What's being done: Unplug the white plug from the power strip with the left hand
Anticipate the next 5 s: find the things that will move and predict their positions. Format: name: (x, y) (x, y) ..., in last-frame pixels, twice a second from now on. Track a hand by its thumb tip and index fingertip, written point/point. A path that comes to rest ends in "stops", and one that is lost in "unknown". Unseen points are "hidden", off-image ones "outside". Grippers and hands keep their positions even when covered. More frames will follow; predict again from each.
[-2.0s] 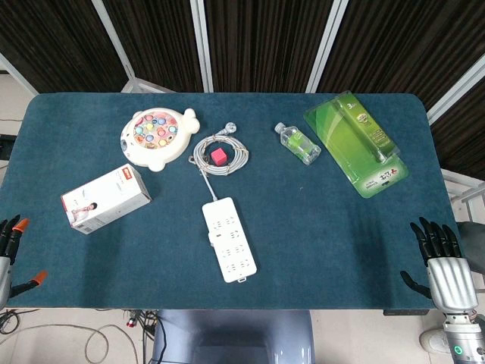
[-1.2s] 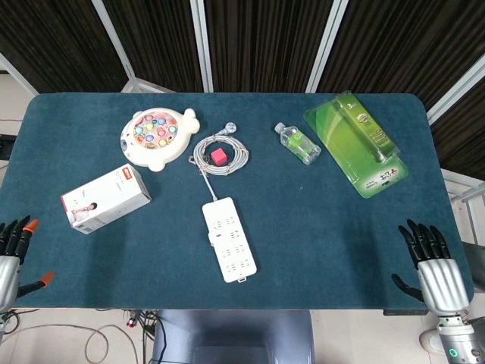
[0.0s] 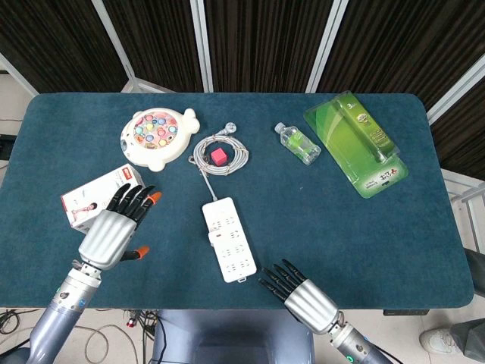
left robot hand: (148, 248)/(161, 193) (180, 246)/(202, 195) (196, 249)/(221, 202) (203, 253)/(227, 212) (206, 253)/(229, 217) (209, 254)/(233, 223) (210, 253)/(233, 226) (212, 250)/(231, 225) (215, 249)/(232, 225) stops
right robot hand: (289, 312)/(259, 280) (264, 307)/(236, 281) (254, 298)/(227, 272) (251, 295)/(224, 270) (251, 295)/(225, 270) (254, 294)/(228, 270) (256, 292)/(231, 267) (257, 291)/(232, 266) stops

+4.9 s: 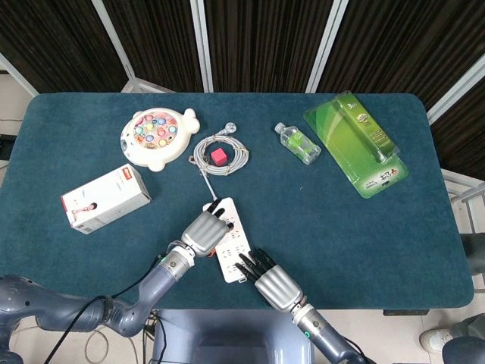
white plug: (217, 237) (218, 237) (221, 238) (221, 241) (218, 244) (214, 245) (216, 244) (217, 241) (210, 229) (198, 220) (179, 216)
left robot hand: (216, 249)/(233, 226) (217, 249)/(233, 226) (219, 251)/(236, 228) (222, 252)/(235, 232) (220, 254)/(232, 235) (217, 254)/(228, 236) (220, 253)/(230, 235) (220, 250)/(230, 232) (212, 238)/(220, 219) (200, 228)/(206, 209) (177, 222)/(185, 200)
right robot hand: (259, 289)/(235, 264) (259, 289)/(236, 263) (259, 290)/(235, 264) (257, 292)/(234, 267) (256, 294)/(232, 269) (254, 295)/(229, 271) (254, 296)/(230, 272) (254, 295)/(231, 270) (255, 286)/(233, 260) (268, 270)/(245, 239) (297, 249)/(279, 210)

